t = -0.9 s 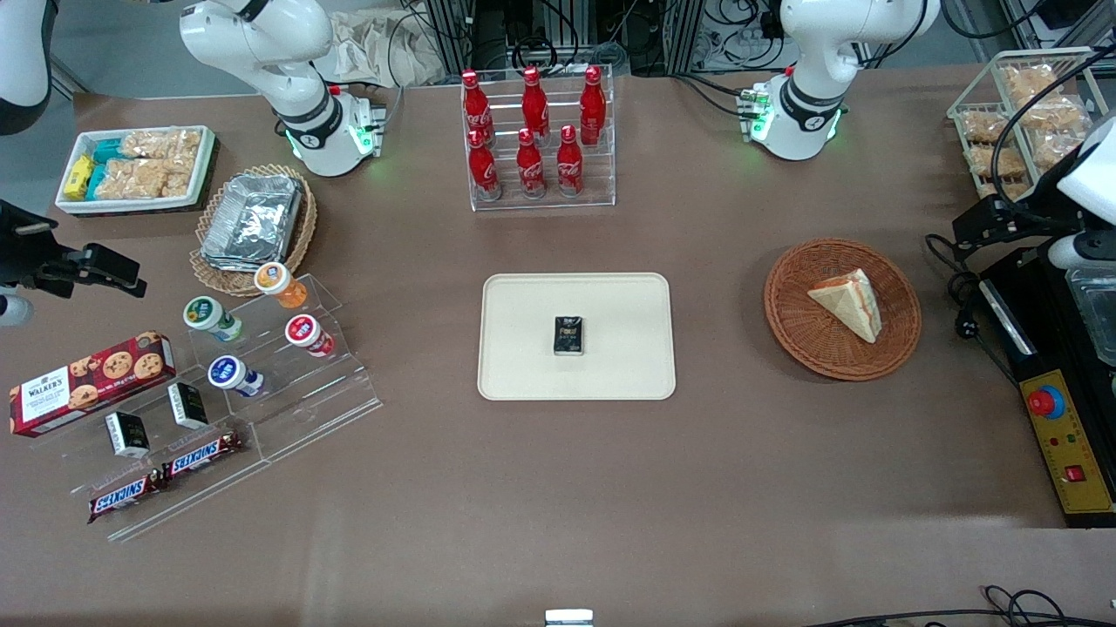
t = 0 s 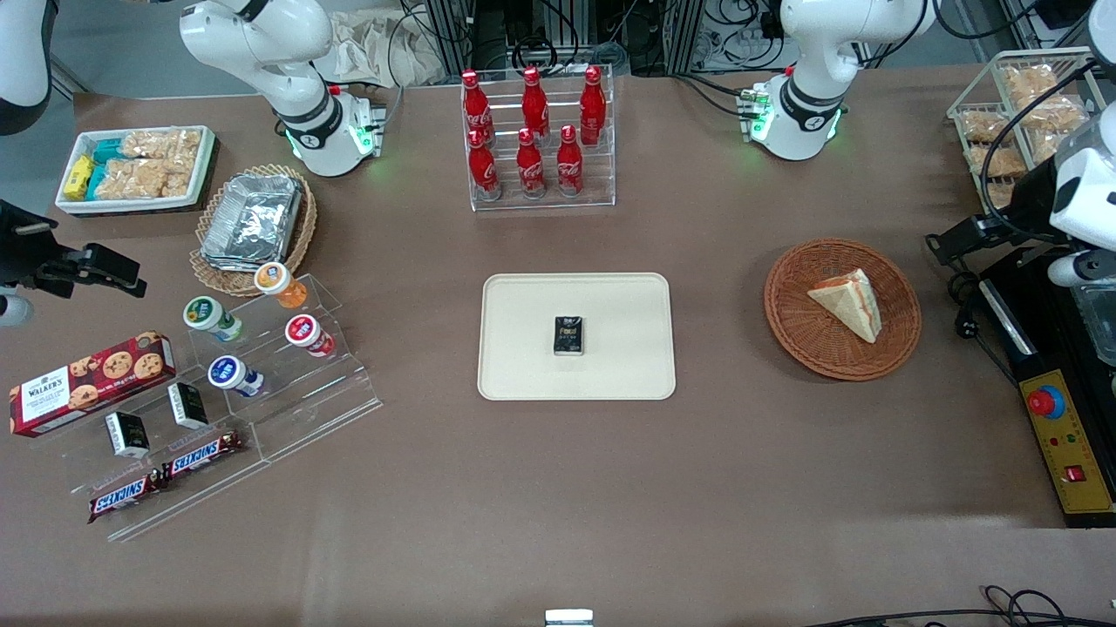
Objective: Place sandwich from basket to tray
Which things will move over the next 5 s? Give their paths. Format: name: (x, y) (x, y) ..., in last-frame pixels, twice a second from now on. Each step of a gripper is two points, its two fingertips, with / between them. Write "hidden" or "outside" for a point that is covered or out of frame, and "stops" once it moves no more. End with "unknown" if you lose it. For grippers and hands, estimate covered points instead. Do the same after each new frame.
wrapped triangular sandwich: (849, 303) (849, 303) (849, 303) (849, 303) (849, 303) (849, 303) (859, 299) (887, 283) (932, 245) (851, 223) (737, 265)
gripper: (939, 260)/(1002, 242) (893, 253)/(939, 229) (873, 277)/(907, 248) (853, 291)/(885, 263) (840, 301)/(871, 274) (839, 300)/(854, 287) (842, 299)/(851, 291) (872, 276)/(882, 269) (925, 229)/(940, 221) (844, 193)/(863, 190) (719, 223)/(736, 223)

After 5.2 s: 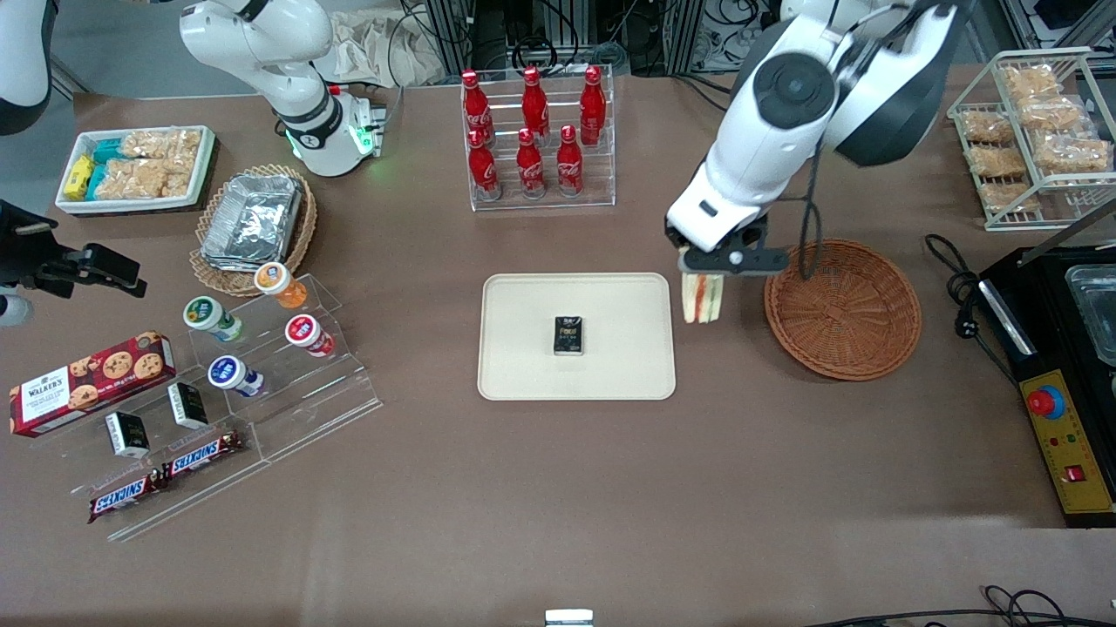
wrapped triangular sandwich: (701, 291) (668, 325) (647, 345) stops
gripper: (692, 251)/(708, 251) (657, 300)/(671, 300) (642, 324)/(654, 325) (635, 329)/(647, 330) (621, 328)/(660, 331) (616, 333)/(662, 336) (623, 329)/(677, 323) (675, 314)/(733, 296) (758, 265)/(817, 239) (882, 219)/(950, 205) (942, 217)/(1012, 211)

